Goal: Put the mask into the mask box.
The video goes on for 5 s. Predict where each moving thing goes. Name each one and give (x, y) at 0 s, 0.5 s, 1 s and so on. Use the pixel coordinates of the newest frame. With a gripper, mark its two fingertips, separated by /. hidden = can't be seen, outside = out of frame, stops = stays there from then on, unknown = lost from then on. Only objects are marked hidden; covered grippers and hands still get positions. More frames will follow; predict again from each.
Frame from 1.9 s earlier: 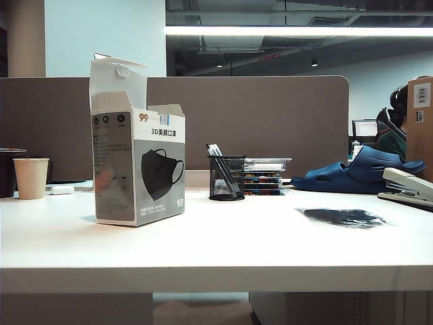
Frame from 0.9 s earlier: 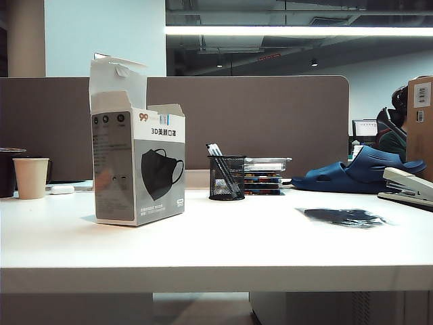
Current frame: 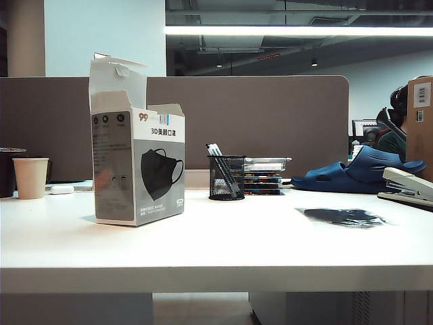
black mask in clear wrapper: (344, 217) (344, 217) (344, 217) (345, 217) (349, 216) (361, 216) (361, 217) (361, 217) (361, 217) (363, 216) (371, 215)
robot's left gripper: outside (20, 11)/(22, 10) (36, 36)/(38, 36) (50, 31)/(51, 30) (59, 25)/(60, 24) (51, 32)/(53, 32) stops
robot's right gripper: outside (381, 46)/(404, 55) (324, 159)/(373, 163) (326, 198)/(373, 196) (327, 216)/(373, 211) (346, 215)/(347, 215) (333, 201)/(353, 200) (325, 196)/(369, 192) (338, 215)/(384, 208) (339, 217)/(366, 214) (352, 216)/(354, 215)

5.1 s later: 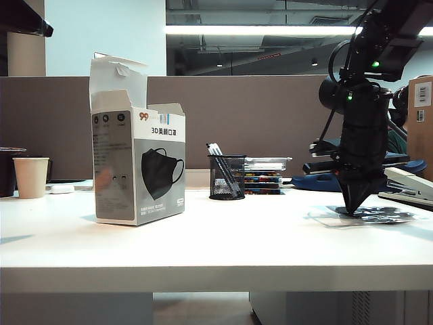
black mask in clear wrapper: (373, 215) (371, 216) (373, 217) (373, 217) (373, 217) (370, 218) (365, 215) (355, 207) (308, 169) (238, 121) (193, 84)
robot's left gripper: (50, 33)/(52, 32) (50, 35)/(52, 35) (49, 39)/(51, 38) (49, 40)/(51, 39) (49, 40)/(51, 39) (49, 40)/(51, 39) (49, 39)/(51, 39) (42, 24)/(56, 23) (51, 42)/(71, 42) (66, 65)/(85, 66) (87, 65)/(104, 64)
robot's right gripper: (352, 216)/(353, 216) (334, 218)/(364, 217) (328, 206)/(374, 205) (340, 201)/(385, 194) (351, 208)/(396, 206) (346, 221)/(392, 218) (357, 224)/(373, 223) (357, 218)/(360, 218) (303, 167)/(305, 168) (238, 122)/(240, 123) (193, 78)/(195, 80)

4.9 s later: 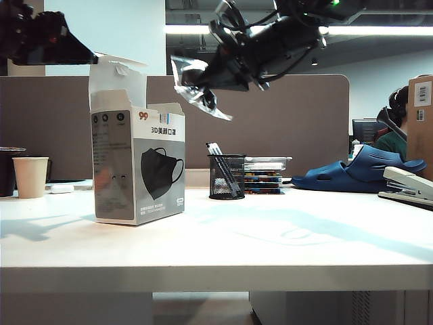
black mask in clear wrapper: (196, 89) (181, 68) (150, 73) (146, 94) (150, 88) (148, 94) (146, 103) hidden hidden hidden hidden
white and grey mask box: (137, 150) (138, 150) (142, 150) (145, 150) (144, 150) (141, 149) (135, 148) (123, 150) (118, 150) stops
robot's left gripper: (80, 61)/(98, 60) (100, 72)/(102, 72) (104, 71)/(106, 71) (108, 70)/(109, 70) (104, 70)/(105, 70) (104, 70)/(105, 70) (96, 71)/(98, 71) (79, 75)/(81, 75) (82, 72)/(98, 71) (39, 14)/(63, 13) outside
robot's right gripper: (197, 83)/(198, 85) (186, 65)/(187, 67) (148, 61)/(150, 62) (144, 89)/(145, 89) (136, 94)/(158, 105) (139, 98)/(162, 111) (147, 64)/(164, 77) (192, 47)/(193, 47) outside outside outside

